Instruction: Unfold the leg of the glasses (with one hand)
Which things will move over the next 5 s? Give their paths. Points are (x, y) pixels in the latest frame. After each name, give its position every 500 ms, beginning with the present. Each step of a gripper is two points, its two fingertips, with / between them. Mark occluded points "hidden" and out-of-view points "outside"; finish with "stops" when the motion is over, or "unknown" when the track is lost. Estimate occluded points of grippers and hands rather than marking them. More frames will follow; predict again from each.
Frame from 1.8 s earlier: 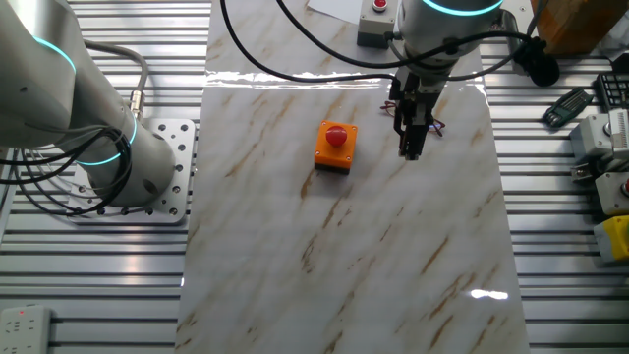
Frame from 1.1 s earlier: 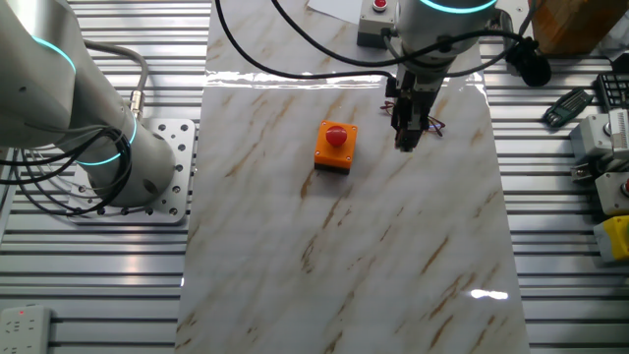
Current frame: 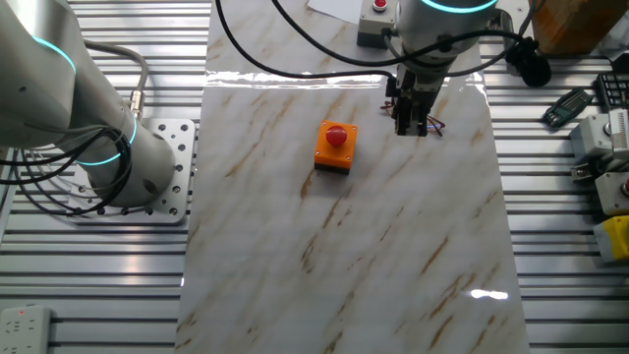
gripper: (401, 130)/(401, 130) (401, 129)/(401, 129) (401, 129)/(401, 129) (401, 129)/(401, 129) (400, 127)/(400, 127) (401, 109)/(401, 109) (410, 90)/(410, 90) (410, 92)/(410, 92) (403, 93)/(403, 93) (396, 94)/(396, 94) (395, 96)/(395, 96)

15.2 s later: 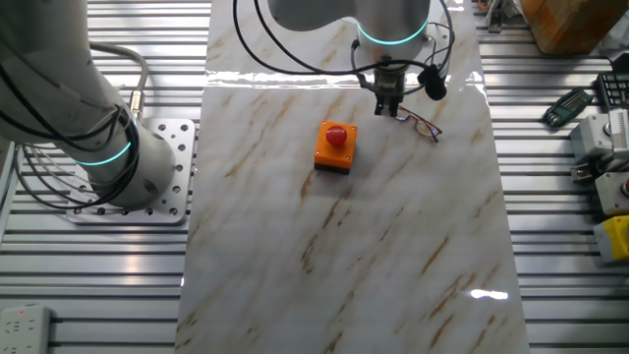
brown-framed glasses: (413, 120) (413, 119) (414, 117) (416, 115) (419, 112) (425, 109) (430, 107) stops
gripper: (391, 108)/(391, 108) (391, 105)/(391, 105) (392, 103)/(392, 103) (391, 99)/(391, 100) (393, 96)/(393, 96) (405, 91)/(405, 91) (407, 87)/(407, 87) (405, 81)/(405, 81) (405, 75)/(405, 75) stops

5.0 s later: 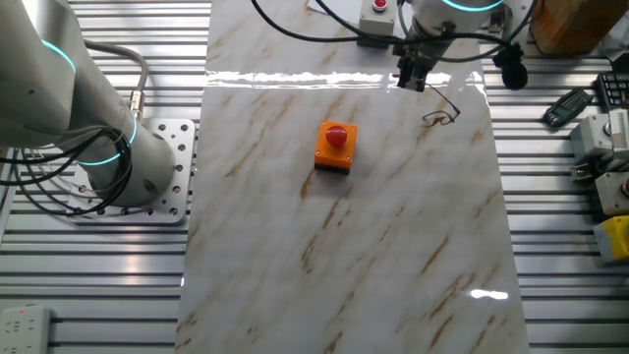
brown-framed glasses: (433, 106) (432, 106) (431, 105) (429, 106) (431, 109) (437, 122) (458, 137) stops
gripper: (404, 76)/(404, 76) (403, 76)/(403, 76) (403, 76)/(403, 76) (402, 76)/(402, 76) (403, 76)/(402, 76) (401, 77)/(401, 78) (403, 69)/(401, 87) (410, 82)/(410, 102) (428, 90)/(430, 100) (440, 90)/(443, 99) (448, 101)/(451, 109)

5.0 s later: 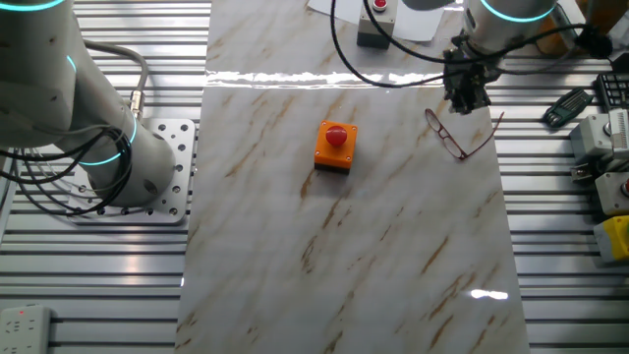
gripper: (450, 101)/(454, 110) (456, 106)/(460, 114) (455, 111)/(459, 120) (454, 115)/(458, 124) (453, 120)/(457, 128) (453, 122)/(457, 130) (453, 124)/(457, 132) (452, 125)/(456, 133) (451, 127)/(455, 135) (449, 128)/(453, 136) (446, 130)/(450, 138)

